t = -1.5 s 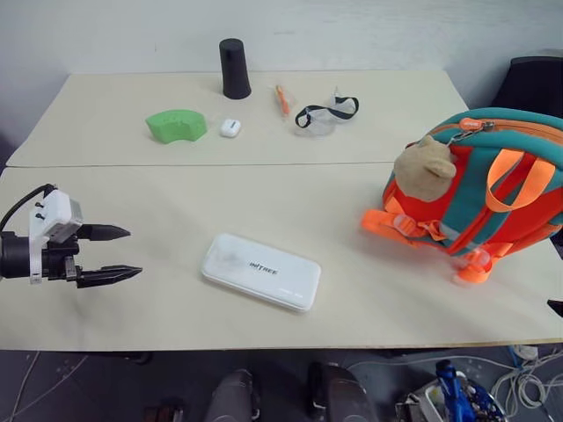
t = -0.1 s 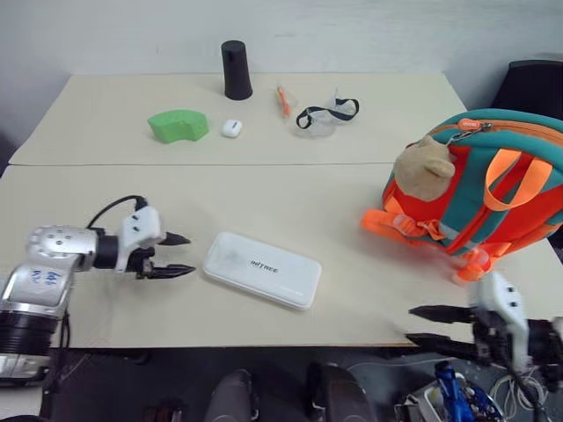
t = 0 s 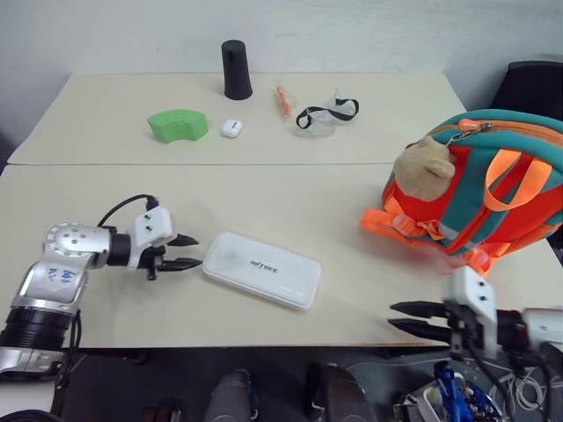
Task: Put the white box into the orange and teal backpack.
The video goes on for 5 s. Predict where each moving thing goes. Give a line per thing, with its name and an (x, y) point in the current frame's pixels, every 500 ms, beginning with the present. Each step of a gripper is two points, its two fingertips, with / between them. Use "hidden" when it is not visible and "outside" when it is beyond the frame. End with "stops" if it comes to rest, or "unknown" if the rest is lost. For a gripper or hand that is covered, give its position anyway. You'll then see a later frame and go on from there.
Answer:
white box: (262, 271) (274, 273) (285, 276) (285, 276) (286, 275) (290, 269) (281, 253) (271, 244) (279, 244) (281, 230) (248, 190)
orange and teal backpack: (482, 185) (482, 185) (482, 185) (482, 185) (482, 185) (482, 185) (482, 185) (482, 185) (480, 185) (480, 176) (466, 187)
tan plush bear keychain: (425, 169) (425, 169) (425, 169) (425, 169) (425, 169) (425, 169) (425, 169) (424, 169) (421, 168) (414, 139) (385, 166)
left gripper: (199, 243)/(202, 262) (211, 260)/(213, 272) (223, 277)/(224, 281) (214, 262)/(220, 274) (235, 271)/(243, 277) (260, 264)/(269, 267) (253, 252)/(261, 255) (238, 247)/(246, 253) (242, 250)/(251, 258) (243, 238)/(252, 245) (222, 199)/(229, 205)
right gripper: (390, 307)/(387, 320) (370, 289)/(369, 297) (350, 271)/(350, 273) (349, 282)/(348, 284) (346, 285)/(345, 288) (352, 288)/(351, 292) (376, 283)/(376, 287) (444, 259)/(433, 269) (500, 217)/(476, 229) (442, 194)/(427, 201) (410, 223)/(394, 233)

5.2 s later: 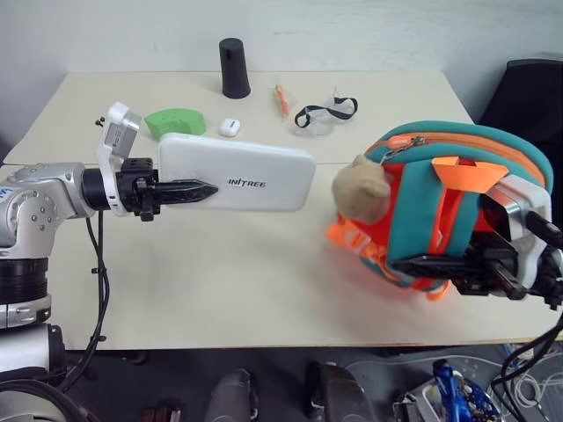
white box: (236, 172) (258, 182) (280, 192) (289, 195) (293, 185) (297, 175) (308, 210) (351, 224) hidden hidden hidden
orange and teal backpack: (445, 202) (435, 225) (426, 246) (428, 248) (431, 246) (435, 244) (428, 245) (427, 245) (417, 247) (405, 243) (395, 229)
tan plush bear keychain: (362, 190) (358, 218) (356, 245) (357, 252) (355, 243) (354, 234) (337, 248) (321, 239) (310, 242) (313, 250) (328, 254)
left gripper: (212, 183)/(219, 189) (230, 191)/(237, 199) (248, 199)/(254, 208) (258, 200)/(264, 211) (262, 192)/(268, 202) (267, 183)/(272, 193) (283, 216)/(286, 227) (327, 228)/(325, 238) (344, 231)/(339, 243) (330, 221)/(323, 248) (304, 195)/(289, 254)
right gripper: (405, 251)/(390, 264) (407, 278)/(395, 292) (409, 303)/(399, 319) (404, 303)/(395, 319) (403, 305)/(393, 321) (402, 307)/(392, 324) (399, 308)/(390, 324) (397, 308)/(387, 324) (391, 308)/(382, 323) (381, 299)/(371, 312) (366, 279)/(356, 289)

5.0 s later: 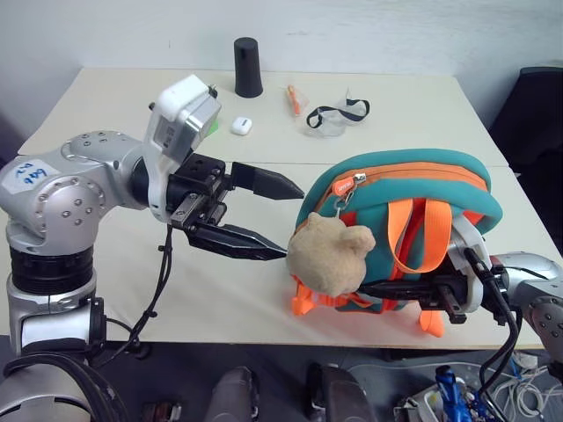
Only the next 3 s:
orange and teal backpack: (395, 229) (393, 227) (392, 226) (389, 225) (380, 224) stops
tan plush bear keychain: (328, 254) (313, 238) (298, 222) (275, 219) (239, 262) (267, 271) (263, 266)
left gripper: (304, 195)/(289, 254) (297, 194)/(287, 238) (291, 192)/(285, 223) (275, 201)/(273, 220) (242, 246)/(238, 264) (264, 253)/(263, 275) (236, 243)/(231, 281)
right gripper: (366, 279)/(356, 289) (365, 276)/(356, 287) (365, 274)/(356, 284) (364, 272)/(355, 281) (366, 267)/(357, 277) (383, 263)/(376, 277) (461, 250)/(458, 288)

